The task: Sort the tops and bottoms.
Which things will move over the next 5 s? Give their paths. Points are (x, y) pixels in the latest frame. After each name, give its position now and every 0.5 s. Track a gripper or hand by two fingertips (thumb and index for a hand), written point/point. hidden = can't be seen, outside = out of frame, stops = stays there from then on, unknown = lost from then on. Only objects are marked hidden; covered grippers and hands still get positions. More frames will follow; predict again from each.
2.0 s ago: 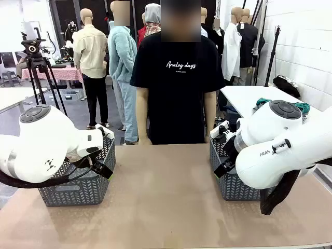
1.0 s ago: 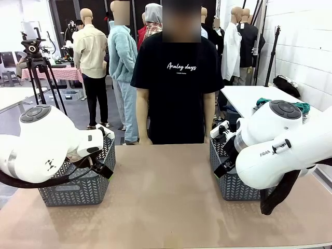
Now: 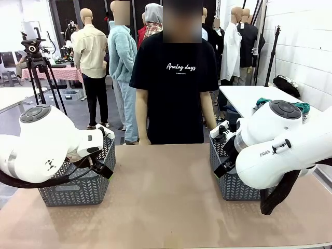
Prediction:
translucent white plastic basket: (280, 115) (279, 115) (271, 108) (237, 101) (187, 107) (161, 114) (157, 111) (164, 162) (163, 161) (164, 161) (164, 150)
grey garment: (280, 111) (279, 110) (270, 104) (235, 96) (184, 98) (160, 106) hidden hidden hidden hidden hidden
teal green garment: (283, 106) (282, 106) (273, 98) (238, 89) (186, 91) (165, 98) (182, 121) hidden hidden hidden hidden
hand on the left: (150, 153)/(146, 160) (151, 153)/(147, 160) (155, 148)/(151, 154) (161, 127)/(161, 136) (157, 97)/(164, 113) (134, 95)/(135, 105) (140, 88)/(139, 99) (164, 123)/(168, 130) (158, 125)/(163, 132) (160, 127)/(165, 132) (157, 118)/(162, 122)
hand on the right: (218, 137)/(220, 145) (253, 105)/(253, 112) (251, 96)/(249, 104) (234, 86)/(233, 95) (217, 95)/(216, 105) (197, 104)/(197, 120) (173, 96)/(169, 106) (183, 145)/(183, 156) (185, 149)/(188, 161) (177, 131)/(188, 153) (175, 123)/(189, 141)
robot's left gripper: (109, 177)/(93, 167) (109, 177)/(93, 167) (109, 177)/(93, 167) (109, 177)/(93, 167) (109, 177)/(93, 167) (109, 177)/(93, 167) (109, 176)/(93, 166) (108, 172)/(91, 162) (100, 161)/(83, 152) (91, 151)/(74, 142) (93, 153)/(76, 145)
robot's right gripper: (233, 163)/(218, 175) (233, 163)/(218, 175) (233, 163)/(218, 175) (233, 163)/(218, 175) (233, 163)/(218, 175) (233, 163)/(218, 175) (234, 163)/(218, 175) (233, 161)/(217, 172) (239, 146)/(222, 157) (250, 133)/(231, 142) (251, 133)/(232, 140)

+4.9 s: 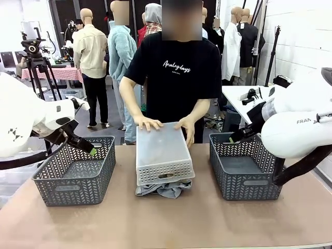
translucent white plastic basket: (164, 155) (172, 119) (219, 43) (267, 82) hidden hidden hidden hidden hidden hidden hidden
hand on the left: (158, 122)/(163, 126) (161, 99)/(166, 99) (193, 69)/(195, 47) (199, 90)/(202, 93) (183, 115)/(179, 123) (149, 137)/(145, 143) (151, 139)/(148, 145) (152, 143)/(148, 150) (152, 147)/(149, 154) (153, 150)/(149, 157) outside
hand on the right: (175, 128)/(188, 146) (186, 94)/(200, 108) (239, 19)/(248, 12) (261, 70)/(265, 73) (255, 98)/(260, 103) (251, 110)/(253, 117) (229, 132)/(234, 137) (213, 142)/(216, 149) (212, 144)/(215, 151) stops
robot's left gripper: (92, 152)/(75, 144) (94, 153)/(77, 145) (94, 152)/(77, 145) (94, 152)/(77, 145) (94, 152)/(77, 145) (94, 152)/(77, 145) (94, 152)/(77, 145) (94, 152)/(77, 145) (94, 152)/(77, 145) (122, 143)/(105, 135) (155, 149)/(140, 140)

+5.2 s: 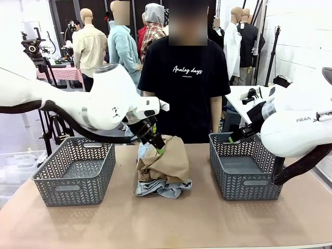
khaki trousers: (163, 160) (164, 160) (165, 161) (165, 161) (160, 155) (153, 139) (151, 124) (150, 109) stops
hand on the left: outside outside outside outside outside outside outside (150, 149)/(146, 156) (146, 147)/(142, 153) (103, 134)/(99, 138) (84, 120)/(84, 126)
robot's left gripper: (161, 151)/(146, 142) (169, 163)/(155, 153) (170, 164)/(160, 157) (166, 162)/(162, 160) (160, 158)/(159, 157) (143, 109)/(142, 109) (149, 82)/(148, 82) stops

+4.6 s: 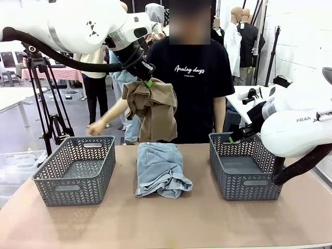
khaki trousers: (151, 109) (151, 109) (151, 109) (151, 110) (135, 105) (98, 108) (75, 123) (70, 140) (72, 151) (76, 158) (77, 166)
hand on the left: (92, 130)/(89, 134) (82, 118)/(83, 124) (73, 105)/(78, 114) (74, 105)/(79, 114) (75, 106)/(80, 114) (76, 106)/(81, 114) (90, 106)/(94, 113) (118, 118)/(119, 125) (154, 148)/(150, 155) stops
robot's left gripper: (149, 84)/(148, 83) (149, 84)/(148, 83) (149, 84)/(148, 83) (149, 84)/(148, 83) (137, 81)/(136, 81) (97, 78)/(96, 78) (68, 96)/(67, 96) (61, 120)/(60, 120) (69, 128)/(68, 128) (73, 138)/(71, 138) (76, 142)/(68, 142)

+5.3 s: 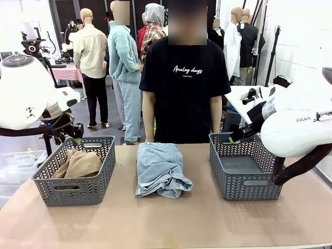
robot's left gripper: (78, 141)/(64, 140) (82, 141)/(59, 139) (82, 141)/(59, 139) (82, 141)/(59, 139) (82, 141)/(59, 139) (83, 137)/(61, 135) (90, 114)/(69, 108) (84, 111)/(65, 102) (78, 119)/(59, 111) stops
robot's right gripper: (251, 133)/(232, 140) (251, 133)/(232, 140) (251, 133)/(232, 140) (251, 133)/(232, 140) (251, 133)/(232, 140) (251, 133)/(232, 140) (251, 133)/(232, 140) (251, 133)/(232, 140) (251, 133)/(232, 140) (249, 132)/(230, 139) (215, 115)/(198, 122)

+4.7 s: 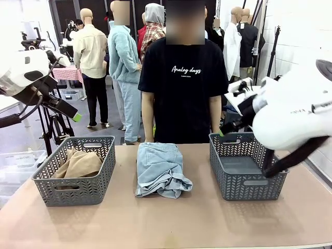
light blue jeans: (162, 171) (162, 171) (162, 171) (162, 171) (162, 171) (162, 171) (162, 171) (162, 171) (163, 171) (162, 169) (168, 132)
robot's right gripper: (240, 126)/(221, 133) (194, 120)/(177, 127) (179, 141)/(166, 148) (173, 153)/(160, 161) (169, 151)/(156, 160) (164, 148)/(152, 157) (164, 151)/(153, 160) (162, 153)/(154, 160) (160, 156)/(158, 158) (163, 146)/(161, 147) (174, 101)/(173, 101)

